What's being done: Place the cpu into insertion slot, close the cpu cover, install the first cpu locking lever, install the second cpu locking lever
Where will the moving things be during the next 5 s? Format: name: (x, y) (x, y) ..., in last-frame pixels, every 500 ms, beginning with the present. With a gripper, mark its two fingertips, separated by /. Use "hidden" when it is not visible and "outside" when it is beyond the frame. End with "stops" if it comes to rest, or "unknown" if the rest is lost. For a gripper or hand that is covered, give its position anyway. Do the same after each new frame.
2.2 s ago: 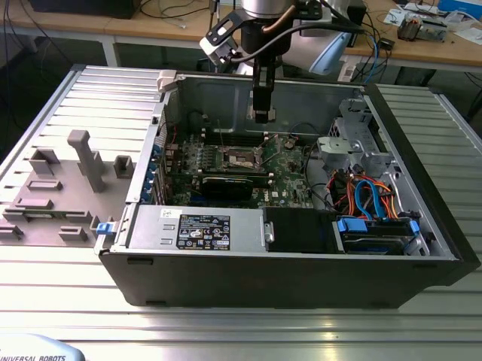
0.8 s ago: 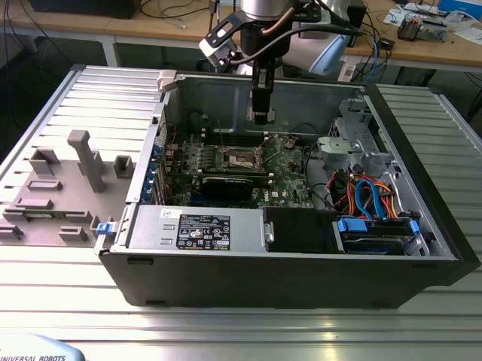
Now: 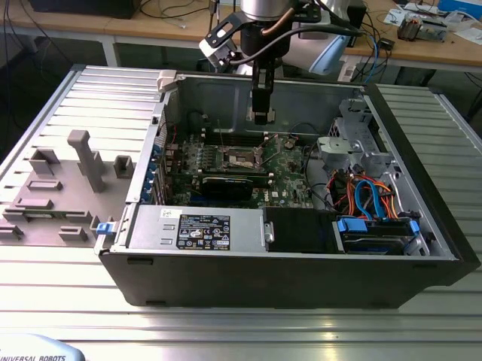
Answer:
silver square CPU: (261, 114) (261, 114) (260, 115) (260, 115) (259, 115) (258, 115) (258, 115) (256, 116) (255, 118) (254, 119) (253, 122)
gripper: (260, 123)/(262, 109) (260, 123)/(262, 109) (260, 124)/(261, 109) (259, 124)/(261, 109) (258, 124)/(260, 109) (258, 124)/(260, 109) (258, 124)/(260, 109) (257, 124)/(259, 109) (253, 126)/(256, 112) (253, 129)/(255, 114) (253, 130)/(254, 116)

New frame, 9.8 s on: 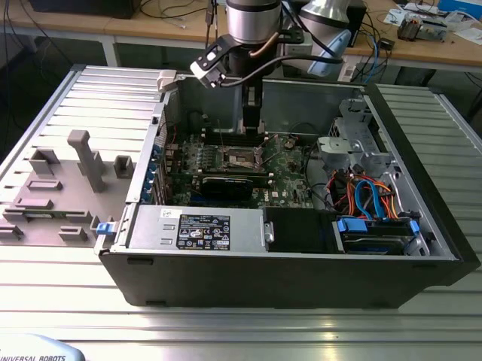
silver square CPU: (251, 126) (250, 129) (249, 132) (249, 134) (248, 136) (248, 138) (247, 140) (247, 141) (247, 142) (245, 148) (244, 151)
gripper: (251, 136)/(251, 121) (250, 137)/(250, 123) (249, 140)/(249, 126) (249, 143)/(249, 128) (249, 144)/(248, 129) (248, 147)/(248, 132) (248, 148)/(248, 133) (248, 149)/(248, 134) (247, 151)/(247, 137) (245, 156)/(245, 141) (244, 159)/(244, 145)

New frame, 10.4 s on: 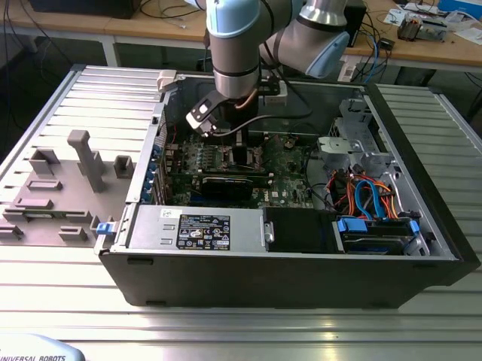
gripper: (241, 167)/(241, 150) (241, 165)/(241, 149) (241, 163)/(241, 147) (241, 163)/(241, 147) (240, 163)/(241, 147) (239, 162)/(240, 146) (240, 154)/(240, 154) stops

